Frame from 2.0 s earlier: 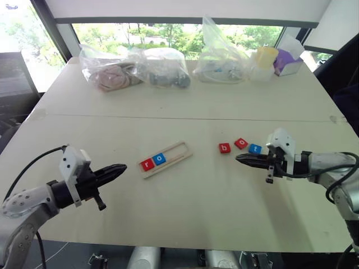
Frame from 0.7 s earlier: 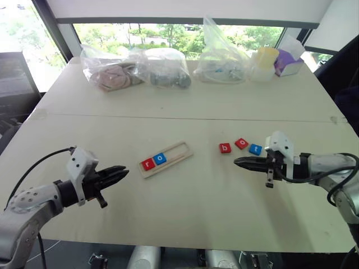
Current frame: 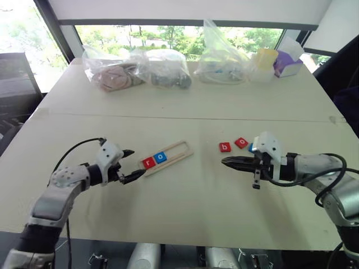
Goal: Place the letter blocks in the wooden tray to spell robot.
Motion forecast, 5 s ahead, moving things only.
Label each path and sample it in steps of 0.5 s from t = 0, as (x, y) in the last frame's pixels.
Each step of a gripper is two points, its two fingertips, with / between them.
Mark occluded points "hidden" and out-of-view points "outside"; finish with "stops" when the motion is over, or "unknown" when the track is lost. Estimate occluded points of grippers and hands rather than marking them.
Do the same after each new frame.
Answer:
wooden tray: (165, 159) (164, 159) (164, 159) (164, 159) (168, 163) (186, 180) (191, 183) (190, 183) (183, 183) (186, 182) (187, 182)
red letter r block: (149, 163) (148, 163) (148, 163) (148, 163) (151, 166) (166, 178) (171, 178) (171, 179) (163, 180) stops
blue letter o block: (160, 157) (159, 157) (159, 157) (159, 157) (163, 161) (180, 177) (185, 179) (184, 180) (177, 180) (179, 180) (180, 179)
red letter b block: (225, 147) (224, 147) (224, 147) (224, 147) (224, 147) (226, 147) (226, 147) (224, 147) (216, 146) (219, 146) (220, 146)
red letter o block: (241, 143) (240, 142) (240, 142) (240, 142) (241, 143) (242, 143) (242, 143) (241, 143) (232, 141) (235, 141) (236, 141)
blue letter t block: (255, 149) hidden hidden hidden hidden hidden hidden hidden (246, 146) hidden hidden
left gripper: (135, 152)/(146, 170) (141, 154)/(152, 173) (142, 154)/(153, 173) (143, 155)/(154, 173) (148, 159)/(156, 177) (165, 169)/(168, 192) (172, 169)/(171, 192) (171, 168)/(171, 193) (140, 179)/(141, 205) (135, 162)/(143, 187) (134, 150)/(146, 173)
right gripper: (222, 160)/(222, 162) (218, 160)/(218, 162) (217, 161)/(217, 163) (217, 162)/(217, 164) (217, 162)/(217, 163) (218, 161)/(218, 163) (220, 162)/(220, 163) (219, 160)/(219, 162) (217, 152)/(217, 154) (223, 141)/(212, 147) (228, 135)/(209, 144)

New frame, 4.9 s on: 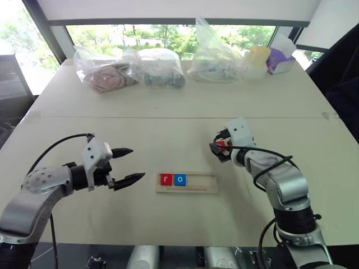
red letter b block: (220, 146) (219, 146) (220, 147) (242, 164) (251, 176) (252, 178) (254, 179) (251, 179) (209, 177) (200, 178) (192, 179)
left gripper: (134, 150)/(145, 173) (138, 147)/(150, 170) (140, 147)/(154, 169) (145, 150)/(157, 173) (149, 152)/(159, 175) (145, 153)/(156, 176) (137, 156)/(150, 180) (136, 154)/(148, 178) (139, 156)/(150, 182) (140, 158)/(152, 183) (141, 159)/(154, 184)
right gripper: (228, 134)/(209, 143) (229, 137)/(206, 148) (228, 142)/(212, 150) (246, 160)/(236, 167) (259, 167)/(235, 179) (250, 154)/(246, 179) (247, 162)/(255, 188) (249, 173)/(253, 186) (208, 170)/(209, 183) (200, 171)/(200, 184) (192, 172)/(191, 186)

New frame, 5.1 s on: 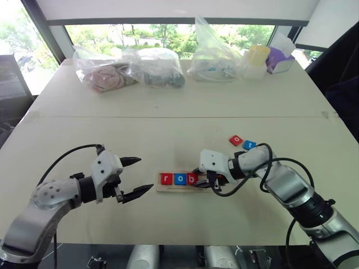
red letter o block: (236, 140) (236, 140) hidden (236, 140) (238, 145) (241, 152) (248, 165) (249, 177) (250, 178) (252, 178) (248, 177)
left gripper: (141, 159)/(154, 184) (142, 158)/(155, 183) (142, 155)/(154, 180) (148, 153)/(160, 178) (148, 153)/(160, 178) (149, 153)/(160, 177) (151, 150)/(162, 175) (153, 151)/(163, 176) (152, 151)/(162, 176) (149, 152)/(160, 177) (148, 151)/(159, 176)
right gripper: (192, 172)/(191, 186) (192, 166)/(191, 194) (220, 120)/(204, 140) (241, 129)/(220, 138) (245, 137)/(227, 146) (248, 146)/(233, 153) (253, 160)/(241, 165) (256, 166)/(239, 177) (251, 150)/(252, 177) (245, 163)/(253, 189) (246, 171)/(248, 183)

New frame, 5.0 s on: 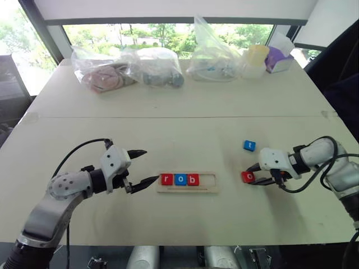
red letter o block: (248, 177) (219, 178) (206, 179) (205, 179) (206, 178) (206, 179) (206, 179) (204, 179) (198, 179) stops
left gripper: (148, 151)/(159, 176) (148, 151)/(160, 176) (147, 153)/(159, 177) (147, 153)/(159, 178) (148, 152)/(160, 177) (148, 152)/(160, 176) (148, 151)/(160, 175) (148, 152)/(160, 176) (148, 151)/(160, 176) (149, 153)/(161, 177) (156, 152)/(167, 176)
right gripper: (246, 171)/(248, 183) (218, 172)/(220, 185) (205, 173)/(206, 186) (204, 173)/(205, 187) (205, 172)/(206, 185) (207, 159)/(208, 180) (210, 150)/(211, 175) (211, 153)/(212, 178) (207, 156)/(207, 181) (229, 140)/(221, 161) (258, 135)/(233, 140)

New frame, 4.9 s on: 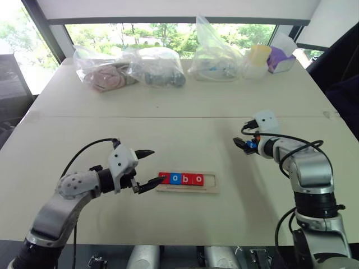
blue letter t block: (251, 145) (247, 145) (249, 147) (254, 165) (253, 179) (254, 181) (255, 181) (235, 179) (215, 180) (209, 180) (209, 180)
left gripper: (155, 152)/(167, 177) (158, 151)/(168, 176) (159, 152)/(169, 176) (161, 151)/(171, 176) (162, 150)/(172, 175) (160, 149)/(170, 174) (153, 151)/(165, 176) stops
right gripper: (258, 133)/(233, 139) (260, 141)/(232, 142) (257, 145)/(241, 146) (259, 163)/(247, 166) (261, 170)/(237, 179) (258, 158)/(252, 181) (252, 166)/(255, 188) (232, 171)/(235, 187) (214, 174)/(215, 187) (208, 174)/(209, 187) (209, 174)/(209, 187)

